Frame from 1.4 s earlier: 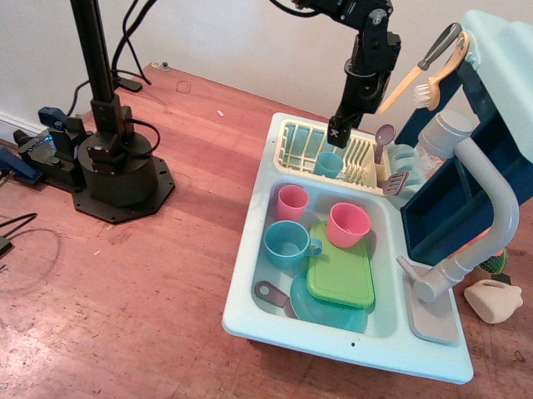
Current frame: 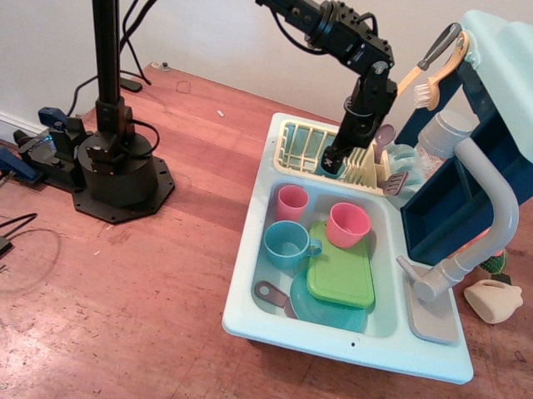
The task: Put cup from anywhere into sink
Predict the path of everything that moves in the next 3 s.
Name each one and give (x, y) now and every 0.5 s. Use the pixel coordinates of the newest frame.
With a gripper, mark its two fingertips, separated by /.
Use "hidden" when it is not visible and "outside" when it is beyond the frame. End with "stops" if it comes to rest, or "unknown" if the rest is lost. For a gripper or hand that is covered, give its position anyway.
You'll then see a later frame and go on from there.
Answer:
small blue cup: (330, 169) (341, 157) (352, 146) (363, 134) (367, 160) (369, 195) (371, 216)
black robot gripper: (328, 173)/(332, 168) (341, 159)/(344, 154) (353, 144)/(356, 140) (366, 130)/(367, 127) (370, 154)/(369, 150) (372, 188)/(369, 183) (374, 209)/(369, 203)

